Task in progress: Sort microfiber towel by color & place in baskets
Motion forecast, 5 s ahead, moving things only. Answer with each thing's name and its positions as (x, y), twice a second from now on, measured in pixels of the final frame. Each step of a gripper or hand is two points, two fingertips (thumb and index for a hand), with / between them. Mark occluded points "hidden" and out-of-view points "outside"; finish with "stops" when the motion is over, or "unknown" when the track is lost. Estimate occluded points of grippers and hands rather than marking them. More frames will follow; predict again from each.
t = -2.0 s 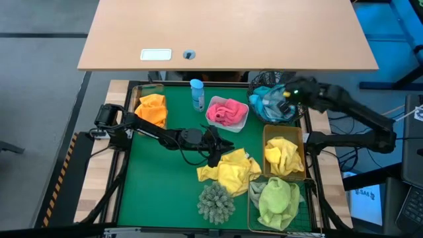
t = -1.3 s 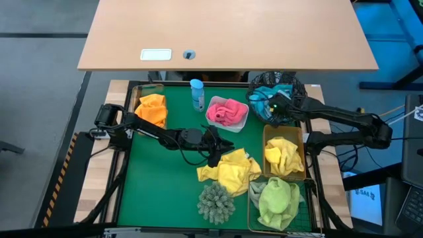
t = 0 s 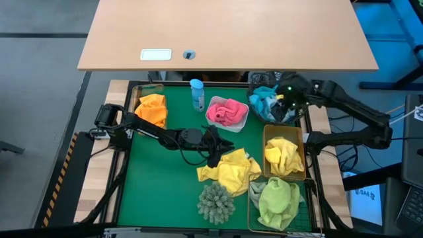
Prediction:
yellow towel: (227, 170) (227, 170) (227, 170) (227, 170) (227, 170) (228, 166) (234, 150) (262, 135) (288, 142) (308, 124) (296, 144)
robot's left gripper: (234, 145)/(234, 148) (229, 142)/(229, 146) (226, 142)/(226, 146) stops
robot's right gripper: (272, 109)/(278, 102) (253, 136)/(254, 128) (243, 162)/(242, 152) (239, 173)/(238, 164) (237, 171)/(237, 167) (239, 163)/(239, 163) (249, 134)/(249, 134) (273, 120)/(273, 120) (308, 114)/(308, 114) (329, 106)/(329, 106) (311, 135)/(311, 135)

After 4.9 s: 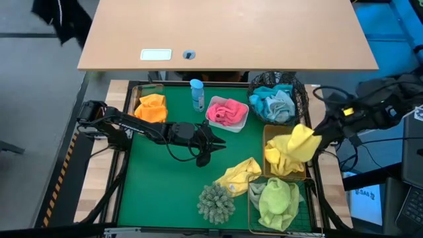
yellow towel: (297, 143) (290, 148) (283, 153) (283, 157) stops
robot's left gripper: (225, 143)/(226, 147) (225, 144)/(226, 148) (225, 146)/(225, 150) (225, 146)/(225, 150) (225, 146)/(225, 150) (225, 146)/(225, 150) (216, 139)/(216, 143) (189, 126)/(188, 131) (169, 125)/(169, 129) (169, 125)/(169, 129) (168, 130)/(168, 134)
robot's right gripper: (312, 135)/(312, 135) (299, 142)/(299, 142) (290, 145)/(290, 145) (279, 149)/(279, 149) (279, 146)/(279, 146) (280, 152)/(282, 149) (276, 154)/(279, 148) (274, 151)/(276, 144) (255, 154)/(256, 147) (245, 164)/(246, 157) (245, 170)/(245, 162)

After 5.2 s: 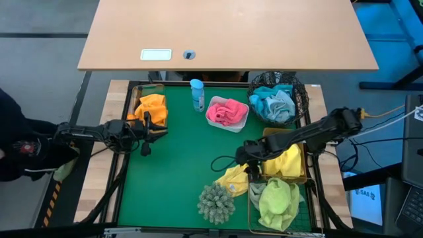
yellow towel with tag: (239, 177) (239, 177) (239, 177) (239, 177) (239, 177) (236, 177) (235, 176) (244, 168) (253, 159) (263, 152) (274, 146)
human hand: outside outside outside outside (28, 50)/(35, 54) (26, 47)/(33, 51) (24, 44)/(31, 46) outside outside outside outside
robot's right gripper: (245, 171)/(244, 164) (234, 174)/(233, 167) (230, 171)/(229, 164) (231, 176)/(229, 170) (232, 177)/(231, 170) (231, 174)/(231, 173) (226, 175)/(226, 175) (229, 170)/(229, 170) (245, 156)/(245, 156) (276, 141)/(276, 141) (289, 132)/(289, 132)

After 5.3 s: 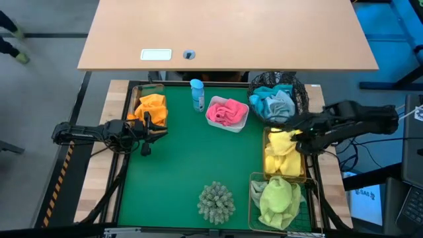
robot's right gripper: (291, 140)/(291, 140) (280, 152)/(280, 152) (279, 153)/(279, 153) (278, 153)/(278, 152) (277, 155)/(279, 151) (280, 154)/(282, 150) (278, 149)/(280, 144) (271, 128)/(273, 122) (268, 117)/(269, 109) (276, 118)/(277, 111) (275, 125)/(276, 120)

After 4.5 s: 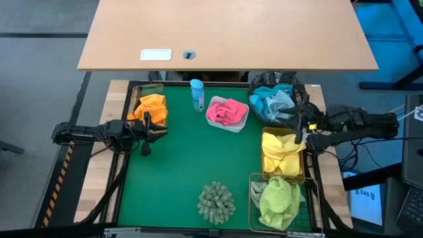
robot's right gripper: (276, 118)/(277, 111) (275, 125)/(276, 120) (274, 127)/(276, 121) (267, 130)/(269, 125) (266, 140)/(266, 134) (266, 136)/(266, 129) (265, 130)/(266, 124) stops

